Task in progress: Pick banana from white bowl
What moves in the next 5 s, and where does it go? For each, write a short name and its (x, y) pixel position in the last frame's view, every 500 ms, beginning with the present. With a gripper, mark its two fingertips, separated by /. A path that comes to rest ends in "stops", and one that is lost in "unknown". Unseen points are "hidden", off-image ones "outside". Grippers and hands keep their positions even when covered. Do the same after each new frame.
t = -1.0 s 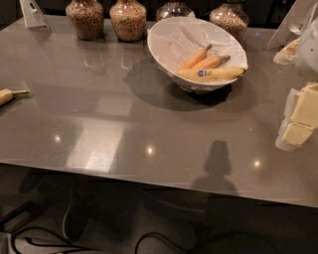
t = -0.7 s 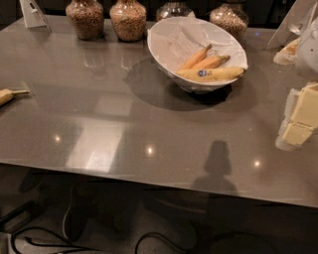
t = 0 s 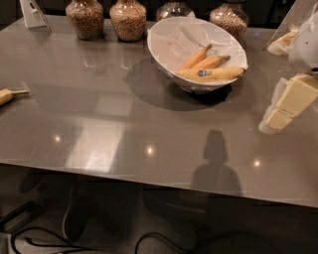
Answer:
robot gripper with beige fingers: (266, 129)/(271, 50) (240, 108)/(252, 35) (219, 92)/(236, 23) (210, 83)/(226, 18) (209, 82)/(226, 16) (208, 78)/(220, 25) (207, 74)/(215, 33) (210, 75)/(217, 38) (214, 75)/(218, 46) (214, 76)/(218, 51) (213, 80)/(218, 57)

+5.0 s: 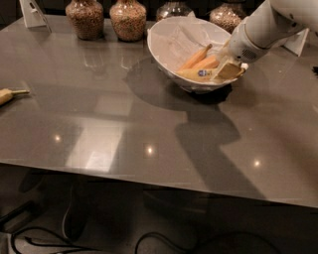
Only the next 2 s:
robot gripper with beige fingers: (213, 80)/(218, 57) (210, 83)/(215, 62) (208, 83)/(213, 65) (206, 84)/(210, 67) (205, 83)/(209, 68)

